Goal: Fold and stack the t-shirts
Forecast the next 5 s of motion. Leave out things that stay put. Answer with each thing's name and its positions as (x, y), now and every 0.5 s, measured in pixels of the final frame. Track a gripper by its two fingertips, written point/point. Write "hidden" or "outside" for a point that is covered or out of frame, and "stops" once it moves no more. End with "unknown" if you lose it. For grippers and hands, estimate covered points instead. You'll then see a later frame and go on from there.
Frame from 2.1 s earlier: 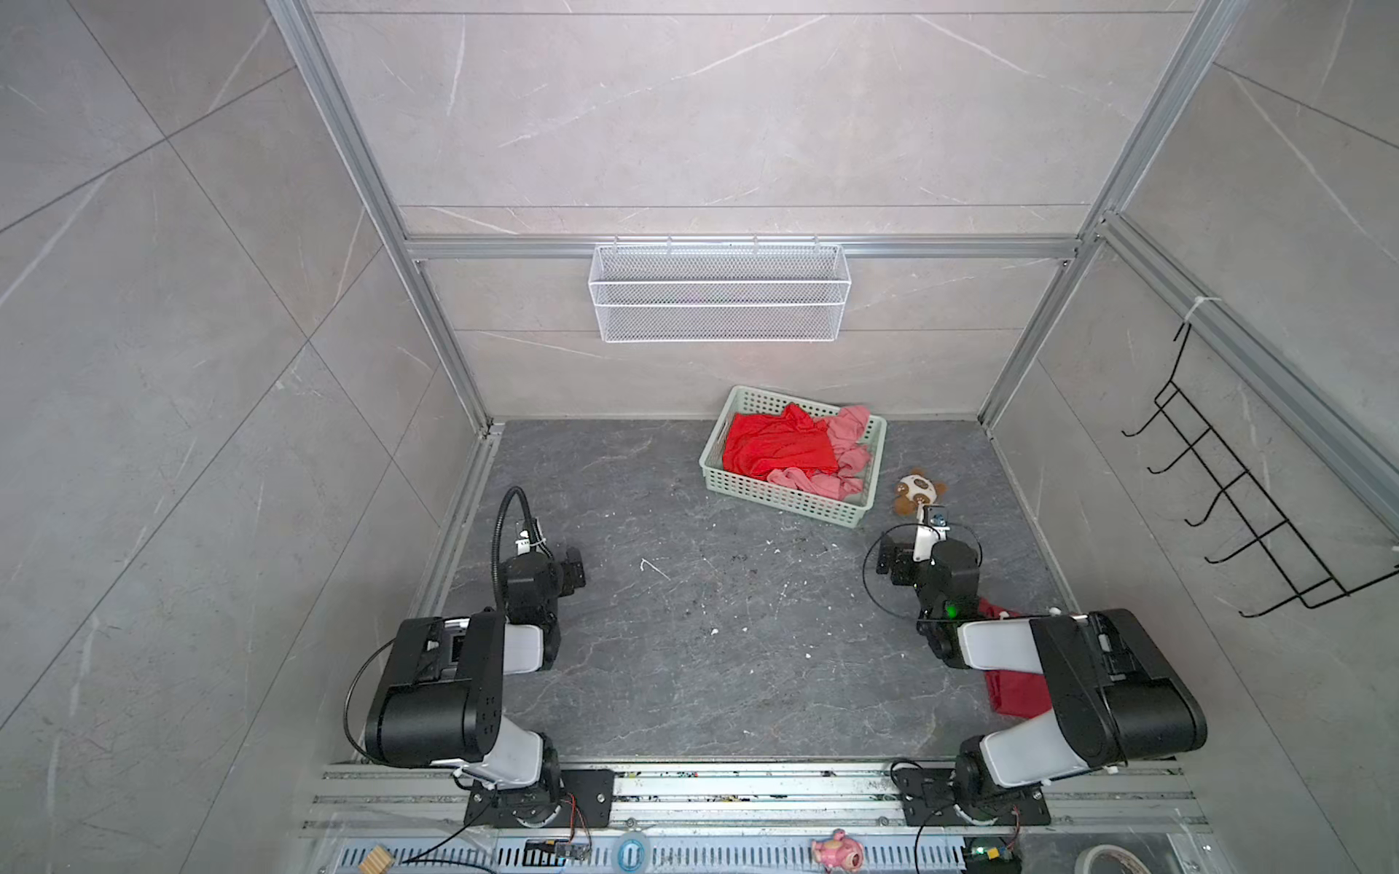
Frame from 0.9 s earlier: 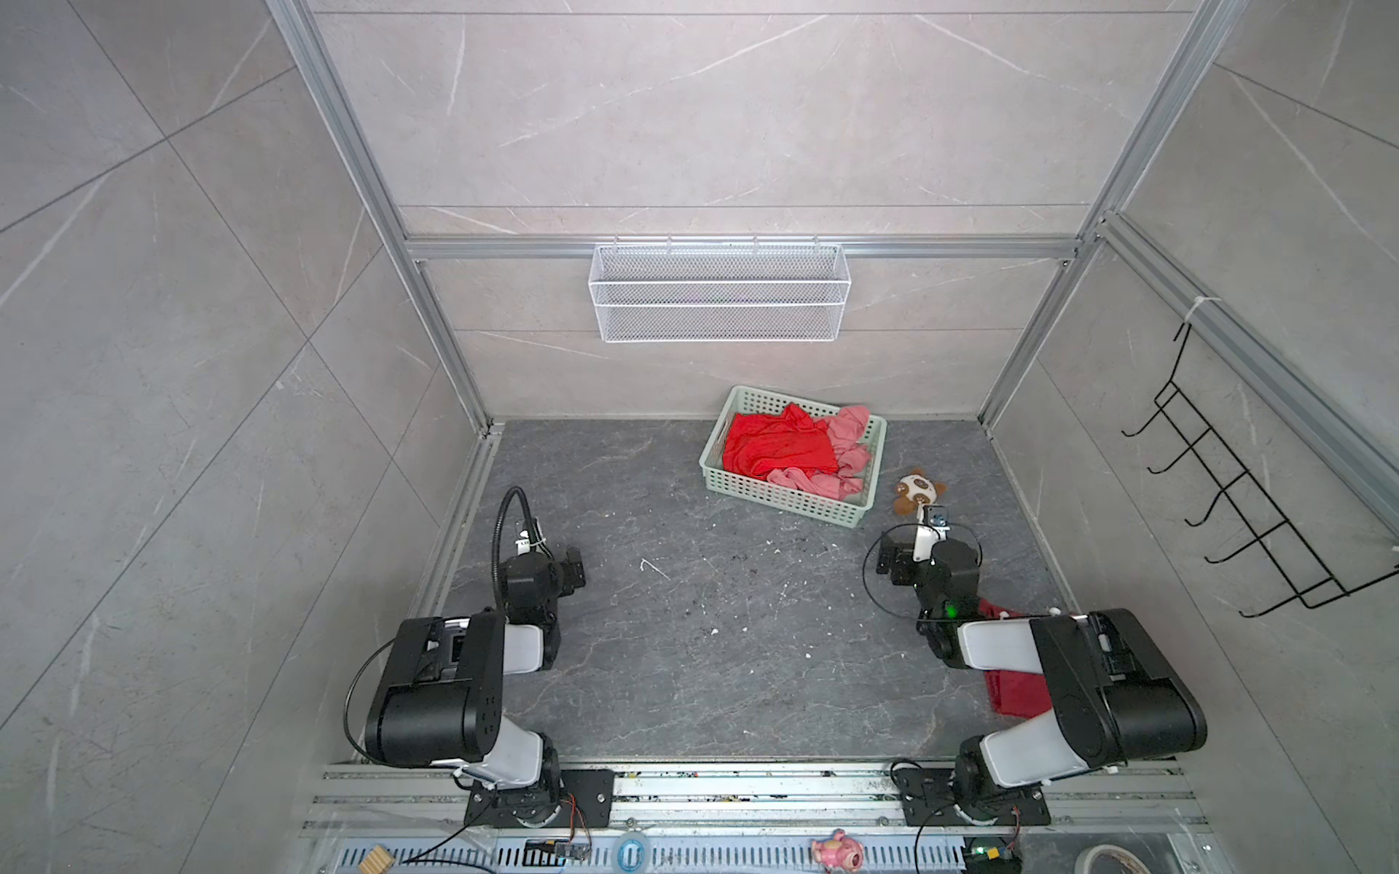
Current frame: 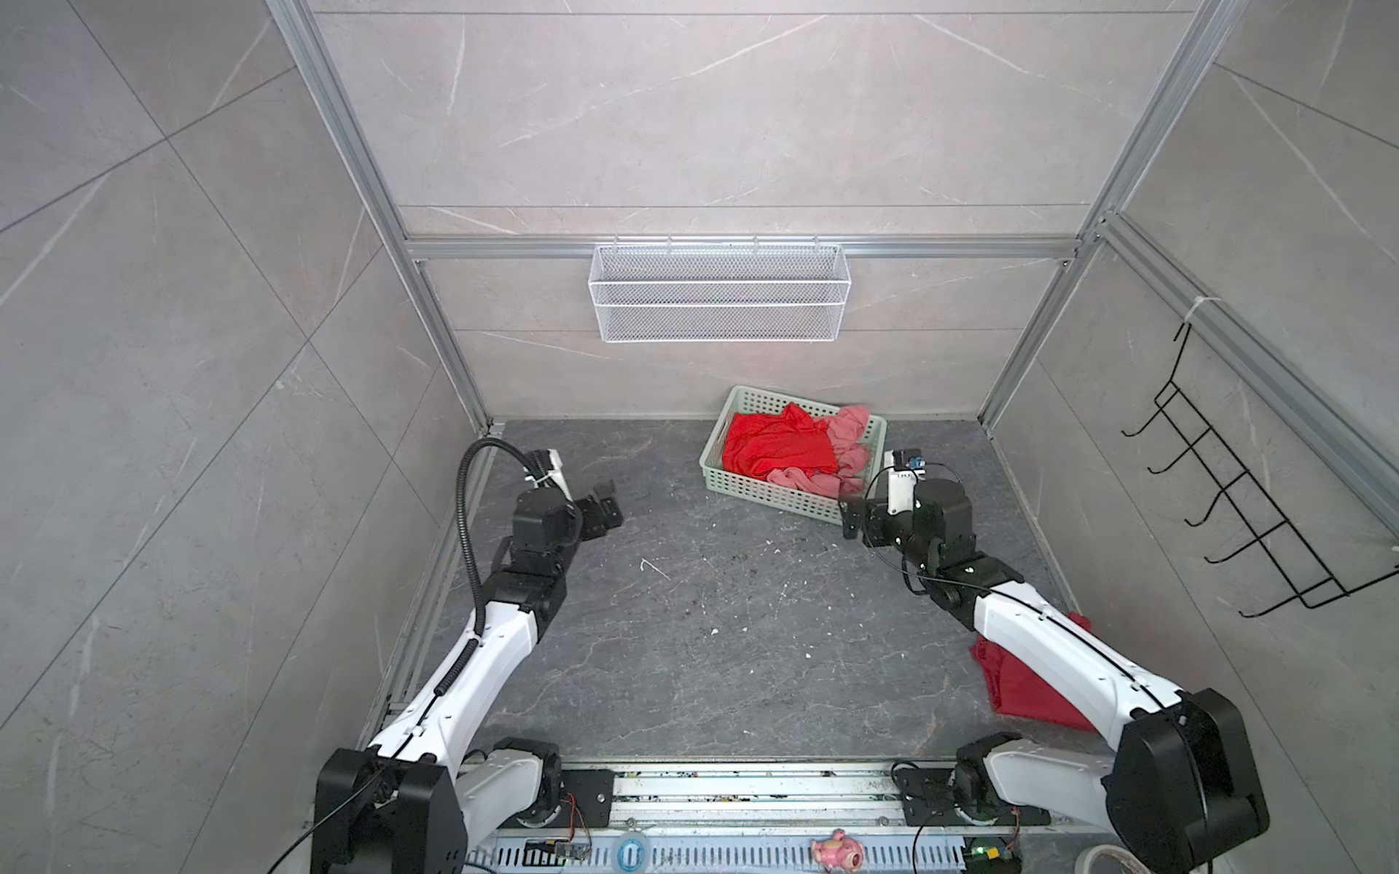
bright red t-shirt: (778, 444) (778, 444) (778, 444) (778, 444) (778, 444) (778, 441) (779, 441) (780, 441) (763, 467) (735, 509) (710, 551)
robot's left gripper: (560, 499)/(612, 483) (697, 528)/(743, 521) (705, 490)/(757, 491) (722, 478)/(770, 489) (730, 460)/(772, 467) (741, 457)/(781, 463) (738, 466)/(778, 471) (733, 461)/(774, 466) (721, 462)/(763, 469) (655, 455)/(705, 464) (613, 486)/(668, 492)
robot's right gripper: (841, 499)/(891, 494) (765, 548)/(802, 551) (768, 489)/(819, 495) (800, 433)/(845, 446) (798, 444)/(830, 461) (789, 442)/(810, 458) (799, 447)/(800, 447) (810, 425)/(811, 426) (794, 402)/(795, 402) (736, 369)/(737, 369) (736, 501)/(759, 505)

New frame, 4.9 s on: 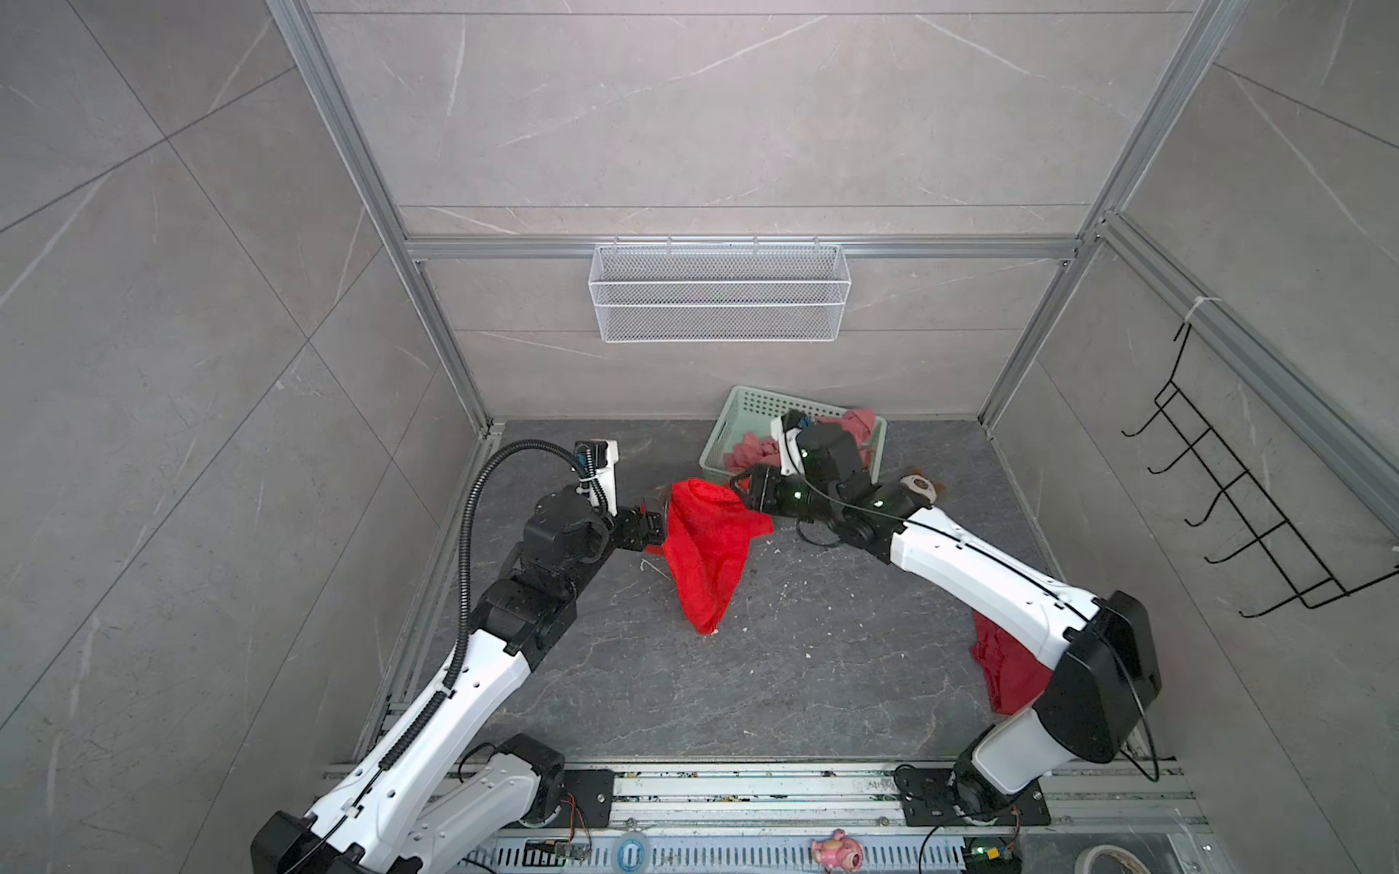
bright red t-shirt: (710, 546) (704, 579) (704, 579) (704, 579) (703, 571) (710, 555) (715, 570) (687, 592) (672, 594) stops
robot's left gripper: (613, 480)/(668, 486) (634, 528)/(678, 529) (683, 589)/(722, 592) (679, 635)/(716, 637) (681, 631)/(681, 631) (634, 557)/(635, 557) (619, 512)/(621, 512) (593, 530)/(632, 522) (599, 574)/(636, 562) (597, 634)/(628, 618) (613, 628)/(631, 617)
robot's right gripper: (732, 481)/(751, 484) (752, 515)/(778, 517) (757, 550)/(783, 550) (740, 558)/(769, 552) (741, 561)/(756, 558) (782, 507)/(782, 507) (821, 489)/(832, 487) (806, 520)/(830, 514) (757, 573)/(791, 564) (742, 599)/(775, 590) (729, 616)/(760, 602)

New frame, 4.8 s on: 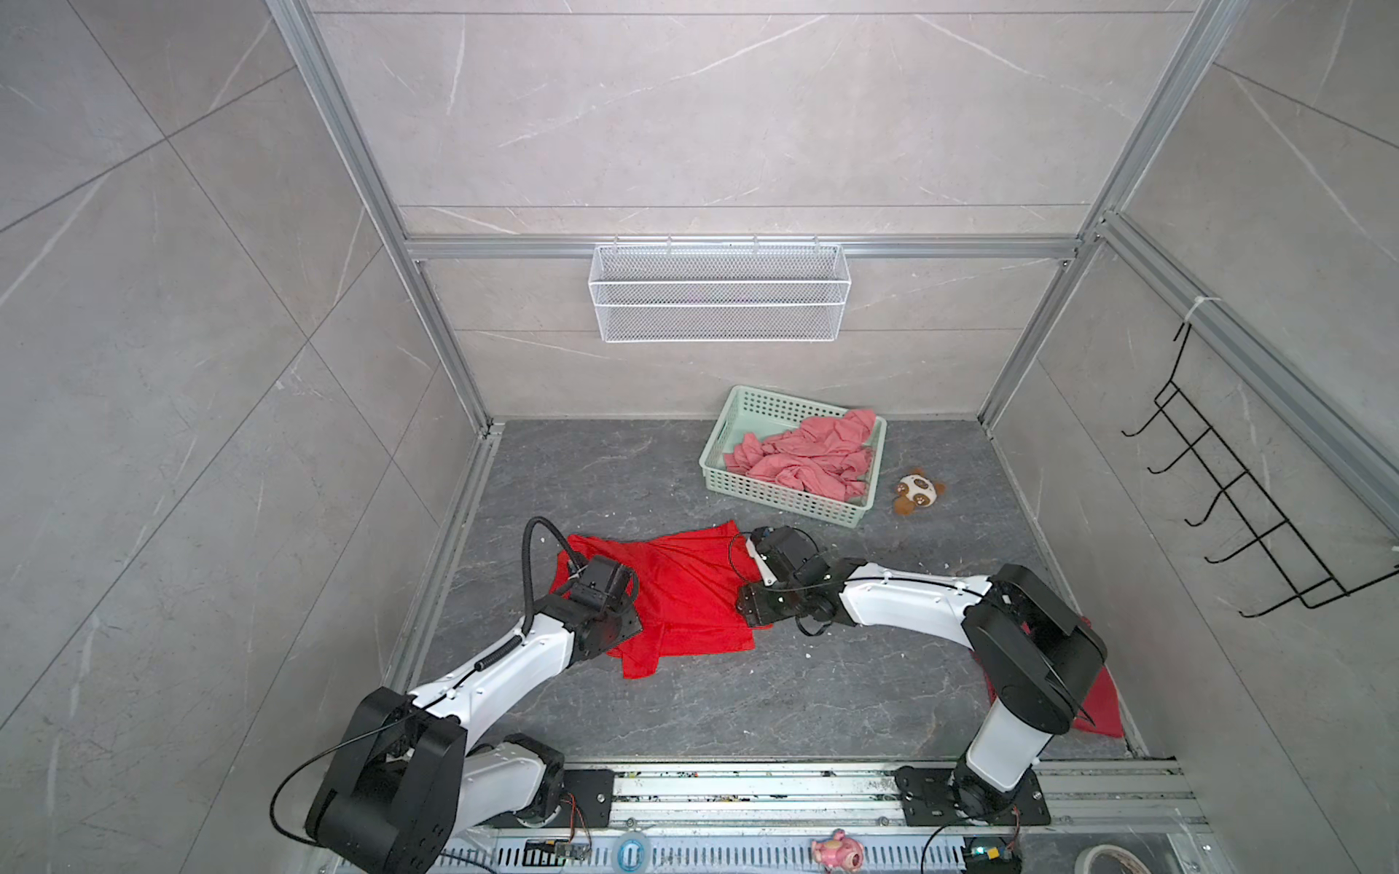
bright red t-shirt: (665, 592) (660, 592) (664, 592) (686, 592) (699, 561) (693, 566) (683, 580) (695, 598) stops
robot's left gripper: (605, 633)/(631, 618) (620, 626)/(624, 624) (612, 592)/(612, 591) (578, 512)/(579, 512) (561, 441)/(562, 441) (523, 360)/(525, 360) (604, 426)/(605, 426) (621, 512)/(621, 512) (625, 500)/(625, 500) stops
robot's right gripper: (738, 606)/(769, 596) (729, 616)/(759, 600) (744, 597)/(745, 597) (776, 502)/(776, 502) (809, 465)/(810, 465) (820, 459)/(821, 458) (775, 528)/(778, 524) (755, 546)/(777, 536) (782, 601)/(811, 603) (776, 614)/(802, 626) (782, 616)/(807, 627)

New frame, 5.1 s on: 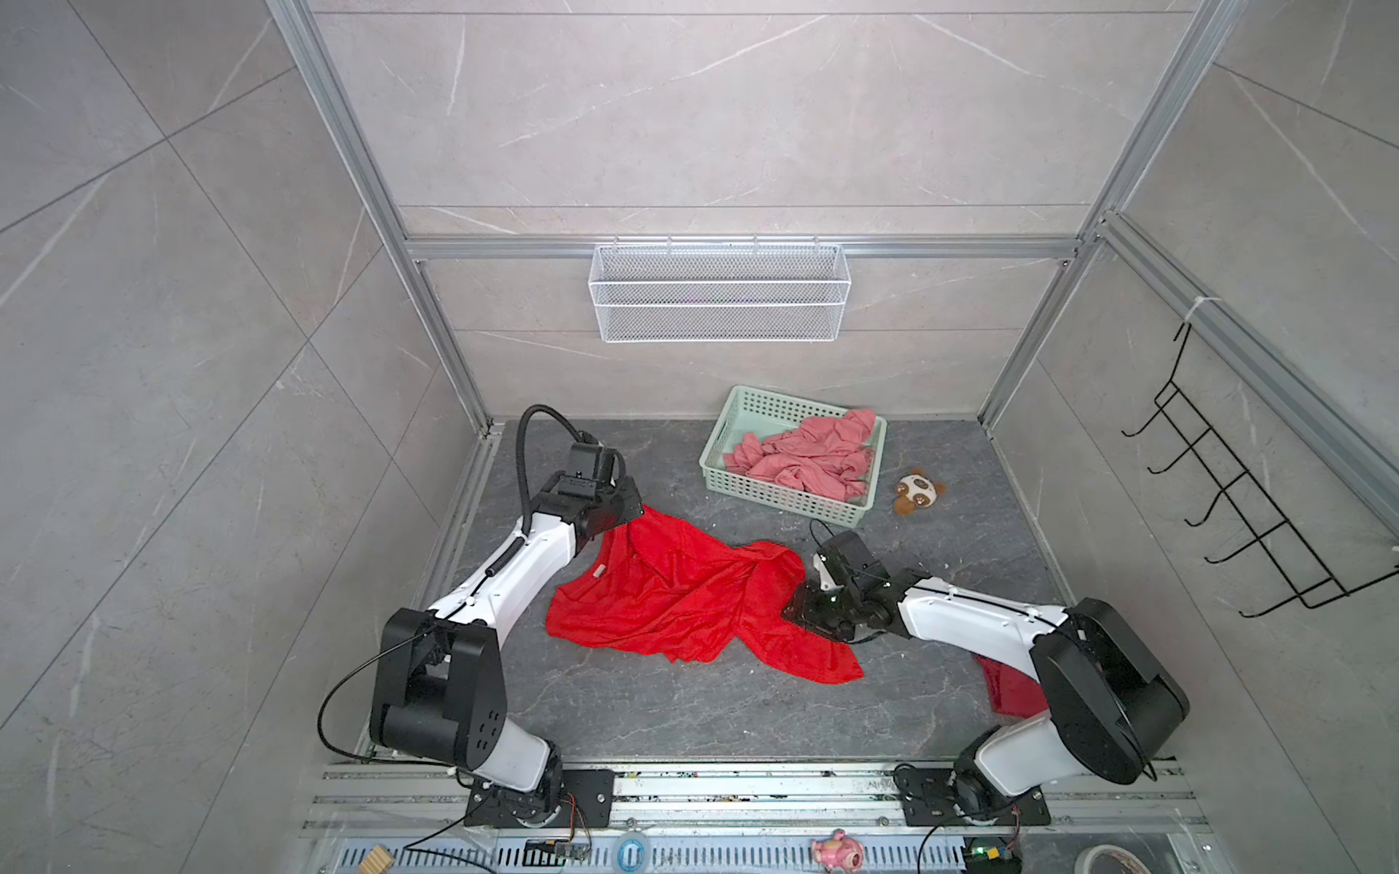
robot's left gripper: (626, 502)/(627, 501) (623, 503)/(624, 503) (614, 514)/(615, 514) (649, 517)/(649, 516) (603, 504)/(622, 498) (671, 534)/(694, 534) (677, 559)/(693, 561) (676, 561)/(695, 563) (686, 564)/(687, 564) stops
robot's right gripper: (782, 613)/(802, 622) (800, 596)/(801, 596) (859, 543)/(859, 543) (855, 554)/(855, 554) (845, 557)/(845, 557) (843, 559)/(843, 559) stops

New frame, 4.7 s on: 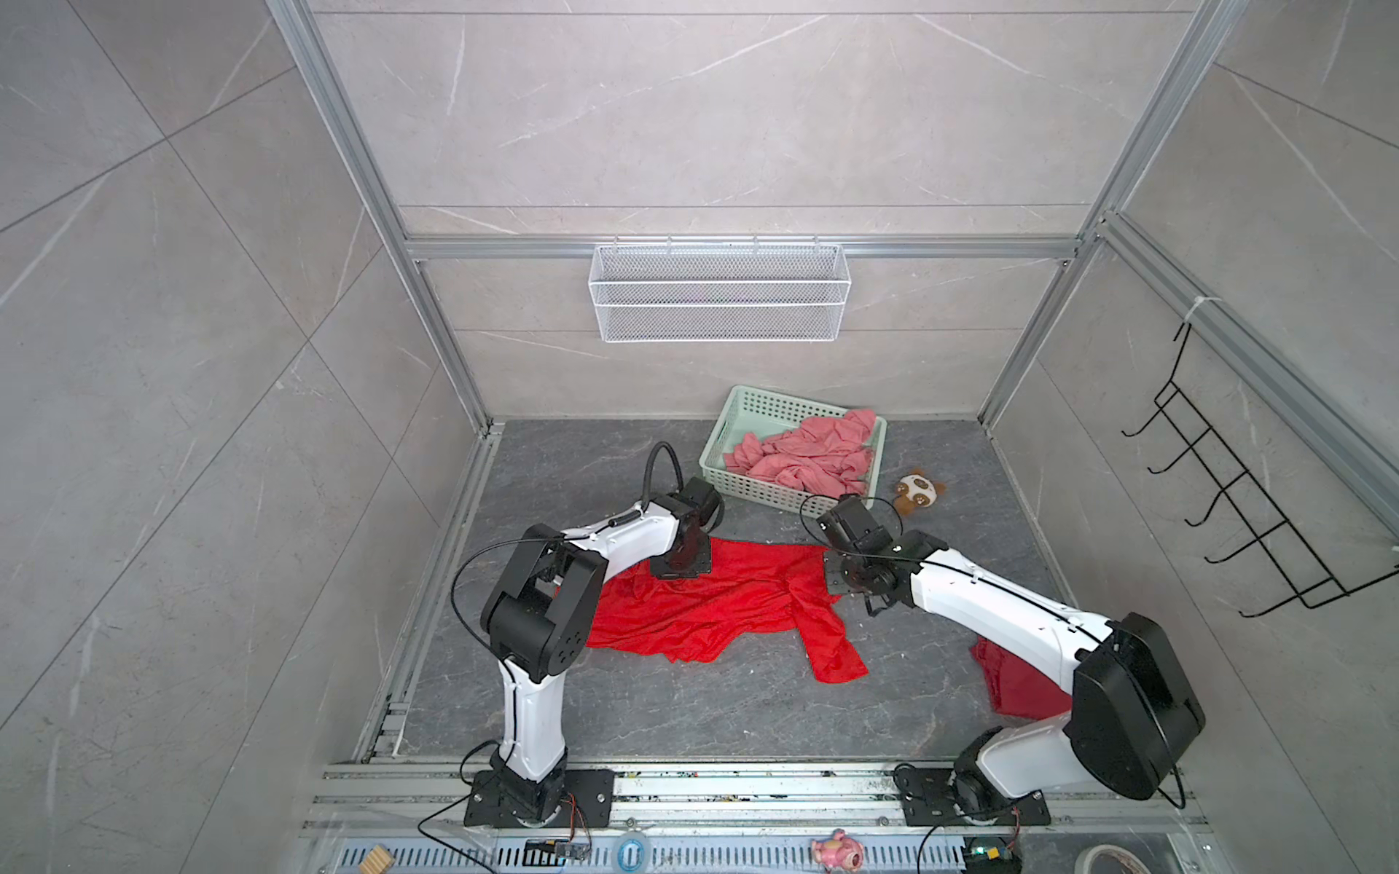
robot's left gripper: (682, 572)/(688, 571) (681, 571)/(688, 571) (683, 567)/(683, 567) (612, 531)/(613, 530) (594, 542)/(595, 541) (593, 533)/(594, 533) stops
robot's right gripper: (846, 567)/(846, 567) (845, 569)/(845, 569) (844, 563)/(844, 563) (842, 566)/(843, 566) (826, 535)/(826, 535) (784, 581)/(784, 581) (793, 594)/(793, 594) (818, 580)/(842, 579) (780, 613)/(804, 606) (779, 620)/(797, 614) (786, 620)/(790, 619)

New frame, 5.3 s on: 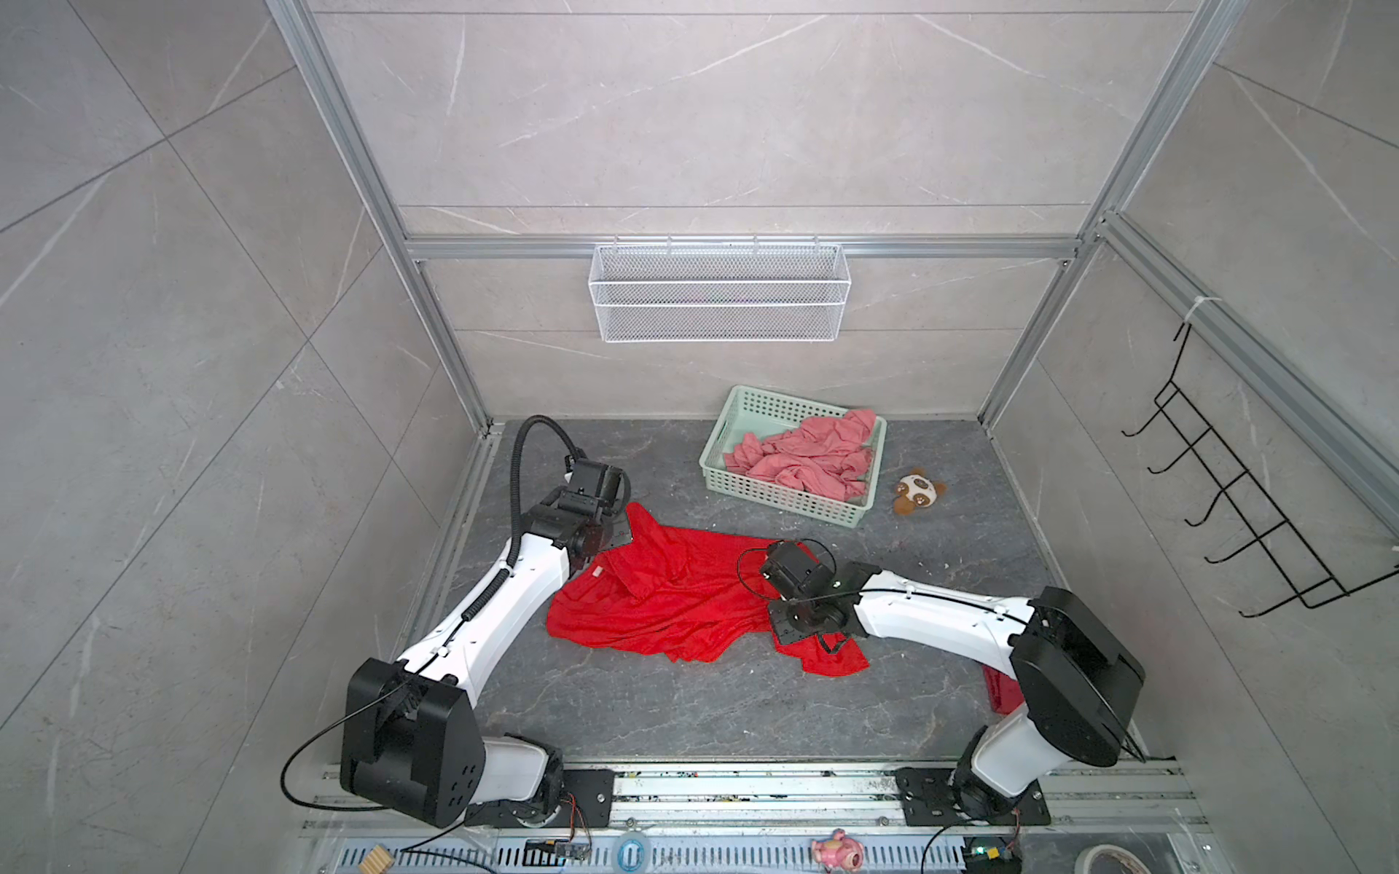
robot's right gripper: (783, 618)/(790, 615) (791, 620)/(794, 619) (789, 623)/(791, 622) (791, 619)/(791, 619) (796, 605)/(799, 605) (782, 609)/(785, 609) (779, 611)/(779, 611) (846, 581)/(846, 581) (847, 584)/(847, 584) (851, 614)/(870, 616) (853, 614)/(859, 614)

